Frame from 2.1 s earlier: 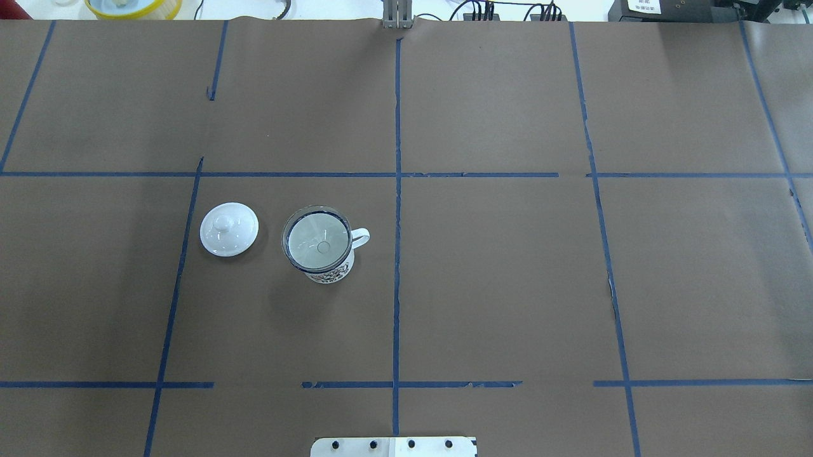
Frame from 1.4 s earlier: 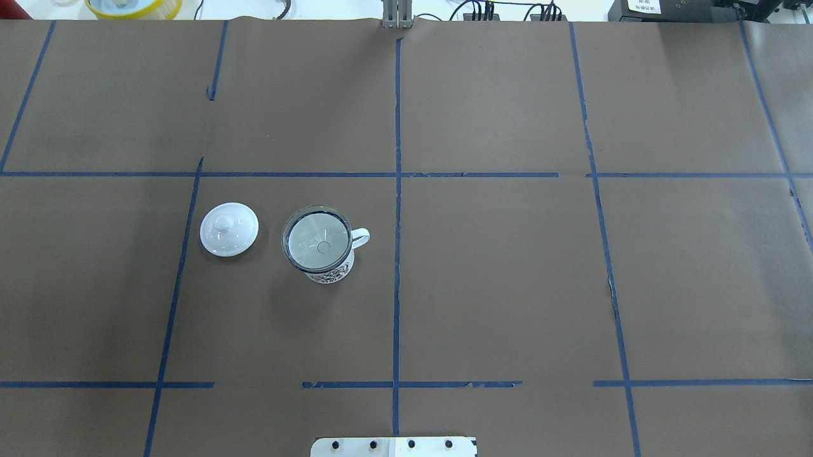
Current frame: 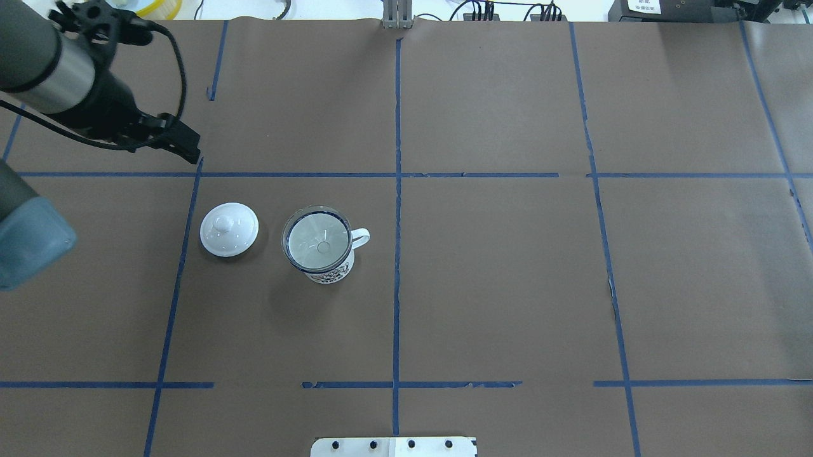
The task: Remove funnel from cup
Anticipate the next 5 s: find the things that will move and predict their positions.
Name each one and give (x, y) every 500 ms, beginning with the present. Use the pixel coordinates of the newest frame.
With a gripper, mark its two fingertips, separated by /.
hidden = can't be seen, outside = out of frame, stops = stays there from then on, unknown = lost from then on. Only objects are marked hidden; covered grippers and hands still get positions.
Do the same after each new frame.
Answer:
clear glass funnel: (318, 240) (318, 240) (318, 240) (318, 240) (318, 240) (320, 236) (323, 229) (296, 204) (265, 153) (249, 85) (238, 60)
robot's left gripper: (137, 146)/(193, 157) (211, 175)/(265, 188) (246, 207)/(298, 217) (271, 221)/(310, 228) (283, 223)/(305, 227) (295, 225)/(297, 225) (294, 223)/(296, 224) (256, 189)/(258, 189) (227, 128)/(229, 128) (219, 68)/(221, 69) (211, 64)/(213, 64)

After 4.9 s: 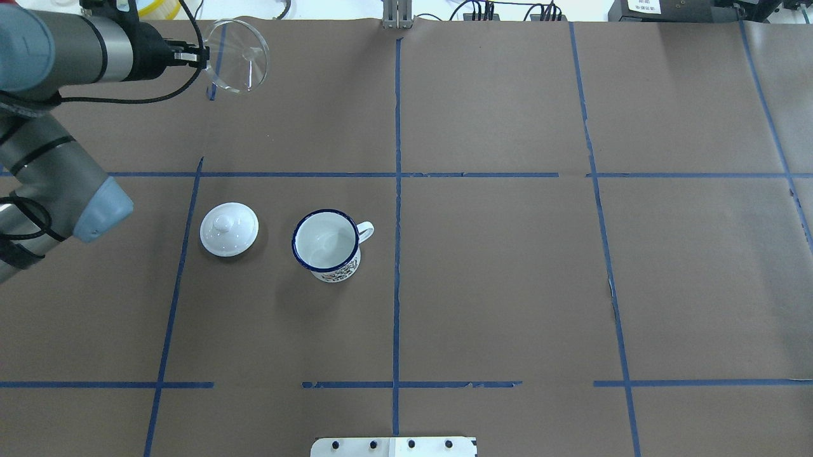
clear glass funnel: (236, 56) (245, 78) (267, 128) stops
robot's left gripper: (207, 54)/(209, 54) (233, 107)/(235, 107) (242, 131)/(244, 131) (239, 131)/(241, 131) (233, 129)/(243, 129) (219, 126)/(255, 126) (207, 132)/(247, 137) (198, 156)/(243, 162) (199, 187)/(246, 191) (203, 196)/(251, 200) (198, 201)/(245, 206)

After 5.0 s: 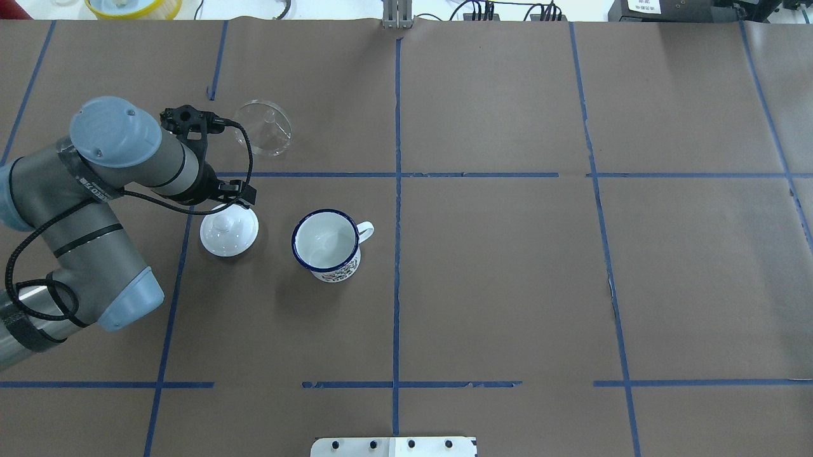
white round lid: (229, 230) (229, 230) (229, 230) (229, 230) (229, 230) (229, 230) (228, 230) (228, 233) (223, 234) (216, 223) (207, 204)
robot's left gripper: (198, 201)/(245, 206) (197, 207)/(244, 211) (199, 209)/(242, 214) (202, 211)/(240, 214) (204, 213)/(241, 217) (206, 220)/(242, 224) (213, 223)/(239, 226) (216, 225)/(234, 227) (207, 227)/(225, 230) (177, 201)/(199, 203) (216, 196)/(241, 196)

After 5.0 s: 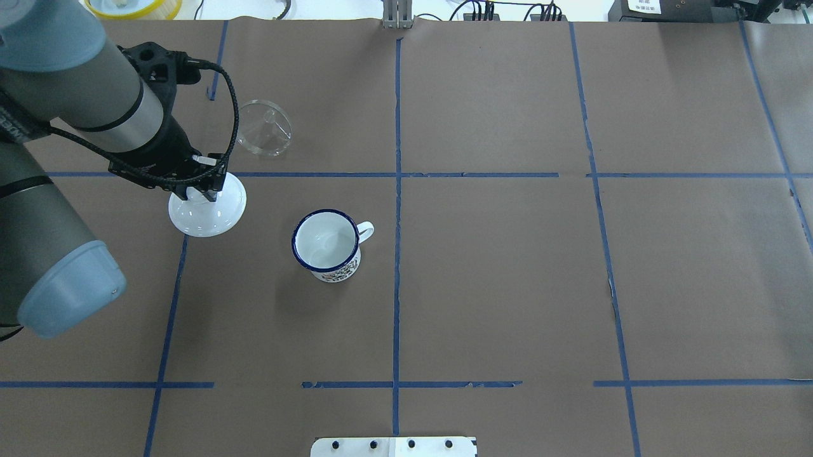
white round lid: (207, 203) (292, 225) (324, 241) (326, 243) (327, 245) (328, 246) (328, 245) (326, 241) stops
robot's left gripper: (220, 197)/(244, 197) (294, 218)/(316, 217) (314, 237)/(335, 236) (314, 240)/(335, 239) (314, 240)/(335, 239) (316, 240)/(337, 239) (316, 238)/(337, 237) stops

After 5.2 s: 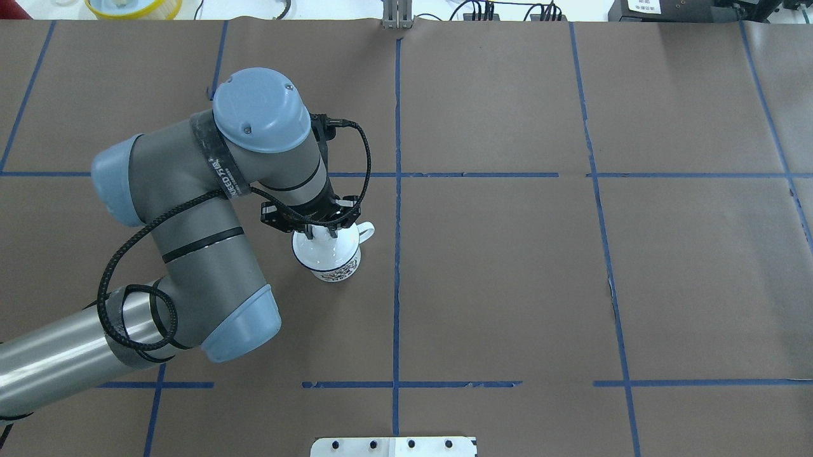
robot's left gripper: (313, 233)/(334, 232) (313, 234)/(335, 232) (295, 232)/(350, 228) (299, 234)/(354, 230) (315, 246)/(369, 240) (323, 253)/(377, 247) (326, 254)/(379, 248) (312, 253)/(367, 247) (243, 186)/(299, 185) (116, 109)/(169, 125) outside

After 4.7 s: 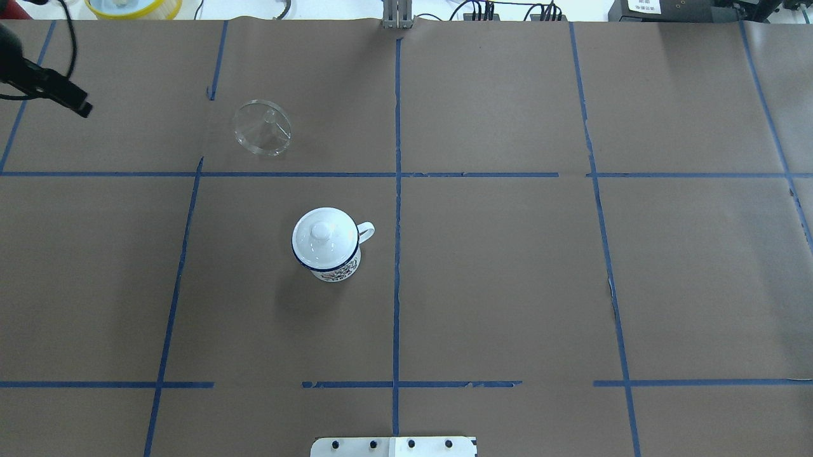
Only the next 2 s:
robot's left gripper: (36, 92)/(86, 112) outside outside outside outside

